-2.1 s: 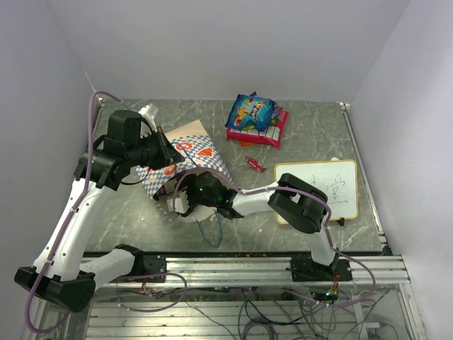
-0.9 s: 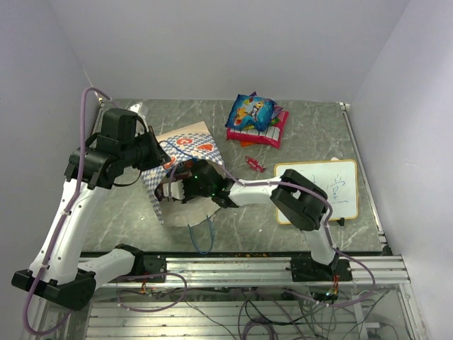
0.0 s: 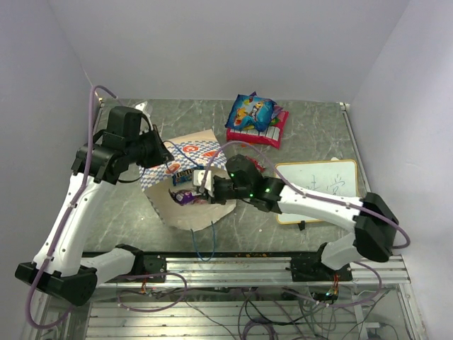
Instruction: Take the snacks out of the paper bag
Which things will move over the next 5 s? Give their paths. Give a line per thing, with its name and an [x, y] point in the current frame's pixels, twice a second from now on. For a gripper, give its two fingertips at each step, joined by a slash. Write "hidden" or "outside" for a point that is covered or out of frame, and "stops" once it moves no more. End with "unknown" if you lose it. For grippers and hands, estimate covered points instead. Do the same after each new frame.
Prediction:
blue checkered paper bag: [187, 180] [182, 175] [168, 176] [143, 182] [134, 190] [141, 201] [147, 205] [152, 197] [163, 175] [167, 167] [172, 181]
purple snack packet: [190, 196] [214, 146] [229, 118] [221, 131] [220, 145] [225, 157] [227, 166] [228, 169] hidden [234, 166] [232, 167]
blue M&M's packet: [188, 175] [187, 174] [176, 180] [147, 192] [138, 195] [144, 197] [147, 198] [147, 198] hidden [172, 166] hidden
robot's left gripper: [174, 158]/[174, 158] [162, 137]/[162, 137] [136, 116]/[136, 116] [124, 107]/[124, 107] [139, 118]/[139, 118] [167, 151]/[167, 151] [173, 162]/[173, 162] [159, 126]/[159, 126] [155, 102]/[155, 102] [171, 123]/[171, 123] [173, 162]/[173, 162]
robot's right gripper: [196, 197]/[196, 194] [214, 160]/[215, 157] [241, 120]/[243, 118] [224, 139]/[225, 137] [223, 139]/[224, 137] [232, 162]/[233, 160] [231, 172]/[237, 159] [216, 166]/[223, 153] [200, 184]/[208, 175] [182, 189]/[191, 179] [188, 210]/[187, 193]

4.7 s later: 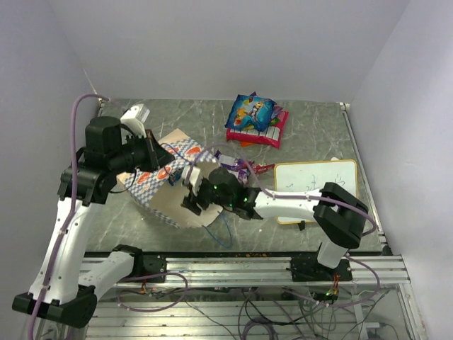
blue checkered paper bag: [172, 180] [172, 183] [172, 184] [173, 184] [174, 185] [176, 185] [182, 184] [193, 182] [193, 182] stops
blue M&M's packet: [174, 176] hidden hidden hidden hidden hidden hidden [173, 202] [170, 207] [174, 190] [191, 145]
robot's left gripper: [174, 157]/[174, 157] [173, 164]/[173, 164] [172, 166]/[172, 166] [172, 168]/[172, 168] [172, 169]/[172, 169] [168, 169]/[168, 169] [166, 161]/[166, 161] [165, 153]/[165, 153] [166, 143]/[166, 143] [166, 138]/[166, 138] [166, 125]/[166, 125]
robot's right gripper: [181, 205]/[187, 190] [184, 203]/[181, 188] [175, 194]/[174, 180] [164, 191]/[166, 175] [167, 181]/[171, 171] [167, 180]/[168, 179] [167, 185]/[167, 184] [173, 196]/[173, 195] [171, 212]/[171, 211] [169, 200]/[169, 199] [178, 159]/[178, 158]

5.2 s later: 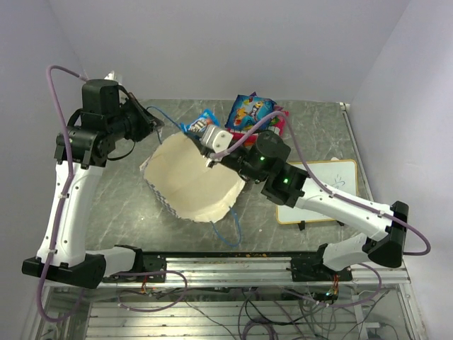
blue checkered paper bag: [193, 177] [173, 155] [154, 147] [146, 146] [141, 146] stops
blue M&M's packet: [199, 123] [237, 100] [251, 112] hidden hidden hidden [239, 171] stops
robot's left gripper: [162, 123]/[162, 123] [132, 128]/[132, 128] [115, 140]/[115, 140] [90, 149]/[97, 140] [73, 150]/[93, 128] [68, 143]/[93, 123] [108, 138]/[139, 133] [131, 146]/[160, 156] [132, 129]/[161, 133] [74, 131]/[104, 127] [85, 130]/[114, 124]
robot's right gripper: [185, 132]/[185, 131] [227, 99]/[228, 98] [239, 128]/[240, 128] [236, 150]/[237, 150] [230, 171]/[231, 170] [226, 170]/[226, 170] [221, 173]/[229, 160] [231, 148]/[258, 137] [313, 130]/[336, 131] [332, 120]/[352, 125] [325, 119]/[347, 126]

